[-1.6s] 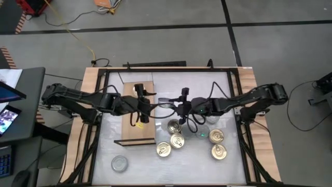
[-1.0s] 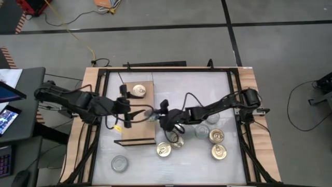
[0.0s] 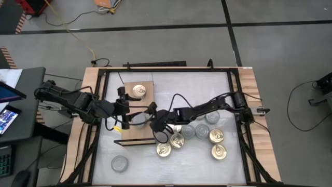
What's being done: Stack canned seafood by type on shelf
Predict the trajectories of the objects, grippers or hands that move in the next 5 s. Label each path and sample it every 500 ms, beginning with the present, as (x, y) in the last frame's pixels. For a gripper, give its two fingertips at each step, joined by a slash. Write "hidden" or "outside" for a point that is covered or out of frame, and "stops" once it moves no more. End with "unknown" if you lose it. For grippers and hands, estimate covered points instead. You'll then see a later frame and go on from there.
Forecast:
robot's left gripper: (141, 101)/(142, 111) (144, 117)/(144, 127) (138, 136)/(136, 147) (138, 130)/(136, 141) (137, 117)/(136, 128) (133, 112)/(132, 122) (132, 109)/(132, 119) stops
robot's right gripper: (149, 119)/(145, 111) (173, 106)/(172, 96) (183, 110)/(185, 99) (183, 120)/(186, 111) (195, 110)/(198, 102) (200, 107)/(203, 102) (203, 104)/(203, 103) (206, 100)/(207, 99) (204, 101)/(205, 99) (202, 104)/(204, 100) (205, 102)/(205, 102)

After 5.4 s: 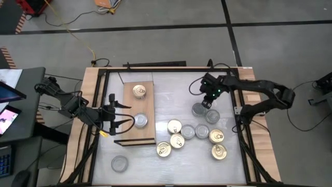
silver can: (199, 110) (200, 110) (202, 106) (204, 97) (200, 96) (193, 95) (186, 95) (172, 101) (167, 109) (166, 110) (155, 112)
robot's left gripper: (131, 108)/(132, 119) (132, 109)/(132, 119) (132, 109)/(132, 119) (131, 109)/(132, 119) (131, 109)/(132, 119) (131, 109)/(132, 119) (136, 107)/(137, 116) (151, 99)/(153, 109) (161, 101)/(162, 112) (163, 103)/(163, 114) (162, 108)/(161, 113)
robot's right gripper: (204, 102)/(205, 100) (202, 107)/(204, 104) (208, 102)/(208, 101) (211, 94)/(213, 92) (199, 94)/(206, 87) (199, 97)/(204, 91) (191, 99)/(193, 95) (172, 104)/(172, 98) (167, 110)/(167, 105) (166, 111)/(167, 105) (166, 113)/(166, 105)

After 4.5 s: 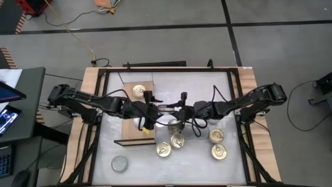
silver can: (166, 110) (155, 112) (144, 113) (140, 116) stops
gold pull-tab can: (174, 126) (174, 126) (174, 126) (174, 126) (174, 126) (174, 126) (174, 126) (174, 126) (175, 125) (176, 115) (184, 113)
robot's left gripper: (163, 103)/(163, 114) (162, 108)/(161, 113) (139, 113)/(138, 118) (137, 112)/(136, 116) (138, 116)/(136, 121) (137, 115)/(135, 123) (135, 110)/(133, 118) (137, 106)/(138, 115) (136, 108)/(136, 118) stops
robot's right gripper: (166, 111)/(167, 105) (166, 113)/(166, 105) (167, 116)/(168, 104) (167, 114)/(168, 102) (167, 114)/(169, 102) (167, 114)/(169, 102) (168, 114)/(169, 102) (174, 121)/(175, 113) (177, 118)/(178, 112) (181, 109)/(181, 108) (186, 104)/(187, 103)

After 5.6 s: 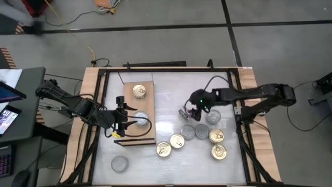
gold pull-tab can: (185, 114) (185, 112) (184, 112) (184, 111) (181, 109) (172, 103) (168, 102) (168, 104) (166, 103) (163, 100) (159, 98)
robot's left gripper: (137, 110)/(137, 120) (137, 110)/(137, 120) (137, 111)/(137, 121) (137, 111)/(137, 121) (138, 109)/(139, 119) (151, 100)/(153, 109) (162, 97)/(164, 109) (164, 96)/(164, 106) (165, 99)/(165, 106) (160, 94)/(160, 101) (156, 94)/(156, 100)
robot's right gripper: (188, 112)/(191, 104) (185, 112)/(191, 103) (181, 114)/(187, 105) (182, 114)/(188, 107) (179, 113)/(181, 107) (169, 102)/(172, 95) (168, 104)/(170, 97) (167, 107)/(169, 100) (167, 109)/(169, 99) (169, 108)/(173, 94) (173, 107)/(177, 93)

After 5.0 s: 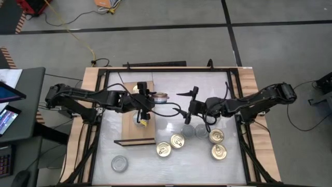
gold pull-tab can: (160, 98) (154, 97) (147, 94) (138, 88) stops
robot's left gripper: (156, 94)/(157, 100) (152, 93)/(152, 100) (140, 89)/(141, 96) (136, 84)/(137, 90) (135, 83)/(136, 89) (136, 84)/(137, 91) (133, 86)/(135, 94) (133, 86)/(133, 93) (135, 85)/(135, 91) (134, 86)/(133, 93) (133, 84)/(132, 94)

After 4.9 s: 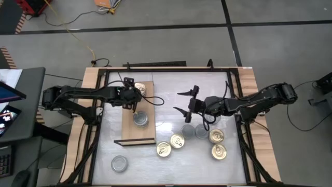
silver can: (119, 164) (119, 164) (119, 164) (119, 164) (119, 164) (119, 164) (119, 164) (119, 164) (149, 161) (162, 163) (171, 167)
robot's left gripper: (134, 84)/(133, 94) (124, 80)/(123, 90) (131, 109)/(132, 120) (132, 151)/(129, 162) (126, 170)/(124, 182) (118, 175)/(119, 183) (107, 171)/(108, 177) (108, 158)/(108, 164) (140, 152)/(140, 157) (140, 153)/(140, 158) (158, 153)/(158, 158)
robot's right gripper: (174, 106)/(178, 93) (174, 106)/(178, 92) (174, 106)/(178, 93) (174, 106)/(179, 93) (174, 105)/(178, 92) (172, 101)/(177, 87) (172, 100)/(177, 86) (172, 101)/(177, 87) (172, 104)/(176, 90) (185, 122)/(187, 109) (189, 135)/(190, 121)

